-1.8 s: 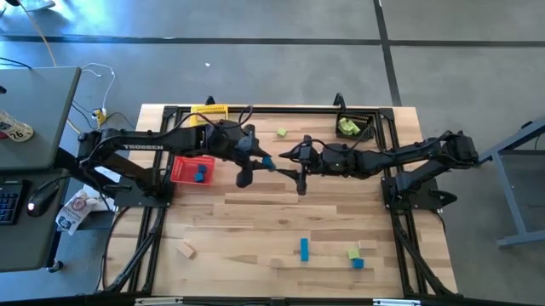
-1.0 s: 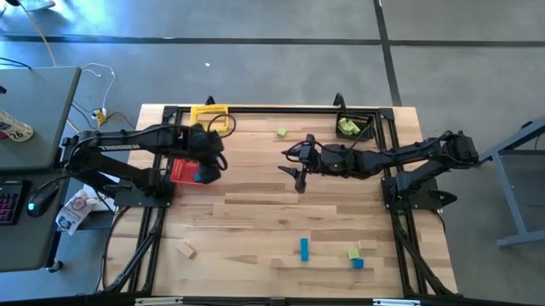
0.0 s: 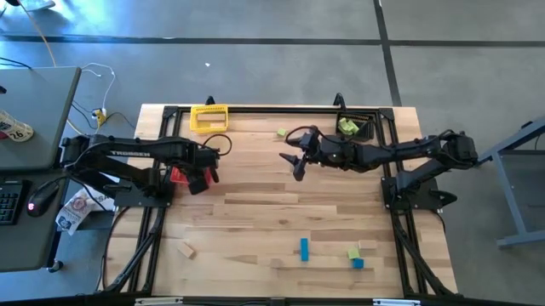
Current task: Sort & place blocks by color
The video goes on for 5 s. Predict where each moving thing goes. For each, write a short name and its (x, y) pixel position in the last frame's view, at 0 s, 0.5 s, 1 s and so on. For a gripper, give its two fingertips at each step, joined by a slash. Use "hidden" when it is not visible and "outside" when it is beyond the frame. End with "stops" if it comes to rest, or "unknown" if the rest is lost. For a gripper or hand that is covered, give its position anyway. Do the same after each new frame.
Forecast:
robot's left gripper: (195, 168)/(198, 173) (192, 163)/(196, 170) (193, 160)/(198, 170) (210, 154)/(214, 164) (227, 149)/(231, 159) stops
robot's right gripper: (279, 153)/(284, 141) (282, 136)/(288, 126) (284, 121)/(289, 111) (275, 114)/(281, 104) (277, 118)/(283, 110) (278, 130)/(283, 121) (279, 134)/(284, 126) (279, 138)/(284, 129) (280, 138)/(284, 132) (284, 138)/(286, 135) (297, 131)/(300, 127)

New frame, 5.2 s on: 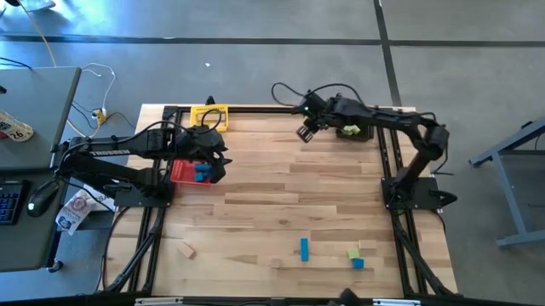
robot's left gripper: (228, 150)/(232, 160) (227, 151)/(231, 161) (226, 156)/(229, 166) (224, 159)/(227, 169) (216, 168)/(219, 177) (209, 185)/(211, 194) (199, 209)/(196, 220) (185, 223)/(181, 235) (185, 234)/(179, 245) (185, 243)/(179, 254) (184, 242)/(178, 253)
robot's right gripper: (309, 123)/(312, 120) (343, 120)/(348, 118) (351, 125)/(356, 123) (356, 130)/(360, 127) (357, 129)/(367, 123) (356, 126)/(366, 119) (348, 118)/(359, 113) (346, 118)/(357, 112) stops

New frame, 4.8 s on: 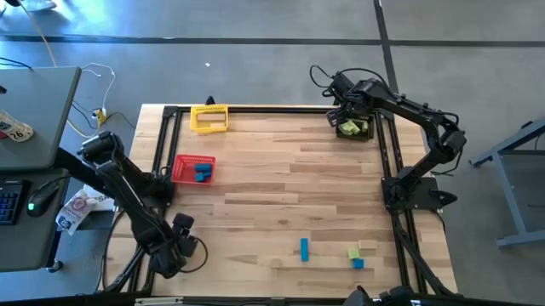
robot's left gripper: (184, 242)/(178, 254) (185, 242)/(180, 253) (185, 244)/(183, 251) (193, 235)/(191, 241) (211, 184)/(211, 190) (215, 138)/(216, 144) (214, 112)/(216, 118) (210, 116)/(212, 121) stops
robot's right gripper: (342, 117)/(353, 113) (342, 118)/(353, 113) (339, 120)/(350, 115) (326, 136)/(335, 129) (316, 158)/(324, 150) (312, 169)/(319, 160) (306, 176)/(314, 167) (305, 189)/(314, 180) (314, 211)/(323, 203) (326, 235)/(337, 227) (347, 240)/(360, 236)

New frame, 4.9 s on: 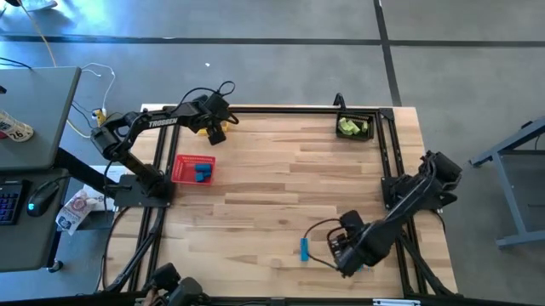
robot's left gripper: (212, 116)/(215, 124) (210, 112)/(216, 121) (236, 134)/(239, 144) (244, 147)/(245, 158) (246, 146)/(247, 157) (251, 143)/(252, 155) stops
robot's right gripper: (346, 238)/(358, 233) (349, 246)/(363, 243) (350, 253)/(363, 250) (346, 254)/(359, 251) (344, 258)/(357, 256) (343, 250)/(356, 249) (339, 247)/(350, 246) (341, 251)/(348, 251) (329, 220)/(335, 219) (336, 160)/(342, 158) (351, 125)/(357, 123)

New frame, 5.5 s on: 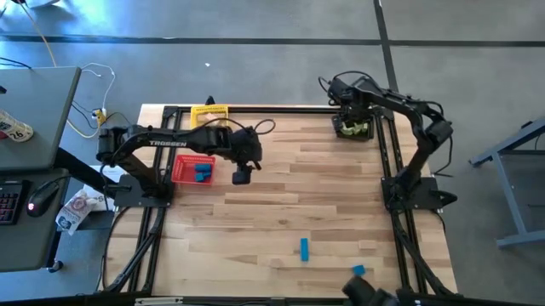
robot's left gripper: (255, 156)/(255, 168) (258, 174)/(256, 186) (256, 193)/(254, 206) (250, 213)/(246, 226) (235, 232)/(228, 244) (232, 237)/(224, 248) (232, 237)/(224, 248) (236, 236)/(228, 248) (241, 230)/(233, 242) stops
robot's right gripper: (354, 126)/(360, 124) (356, 126)/(364, 123) (353, 129)/(362, 125) (338, 136)/(347, 133) (324, 163)/(333, 158) (310, 193)/(319, 190) (295, 220)/(304, 217) (298, 241)/(307, 239) (300, 248)/(310, 246) (297, 252)/(306, 251) (301, 253)/(310, 252)

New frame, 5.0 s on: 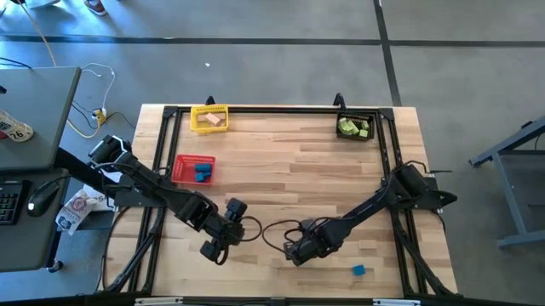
long blue block: hidden hidden hidden (281, 229) (278, 224) (276, 219) (272, 214) (270, 212) (257, 204) (214, 180) hidden
robot's left gripper: (242, 230)/(235, 242) (243, 230)/(234, 241) (251, 228)/(243, 239) (262, 226)/(258, 240) (268, 217)/(268, 231) (268, 212)/(271, 226) (271, 205)/(274, 216) (273, 209)/(274, 214) (273, 208)/(273, 211) (243, 192)/(244, 194) (213, 167)/(213, 169)
robot's right gripper: (301, 253)/(310, 252) (312, 250)/(316, 249) (291, 244)/(295, 242) (280, 233)/(283, 229) (281, 227)/(282, 222) (279, 221)/(280, 216) (274, 216)/(275, 212) (274, 216)/(276, 211) (274, 217)/(274, 215) (273, 222)/(275, 215) (273, 233)/(276, 223)

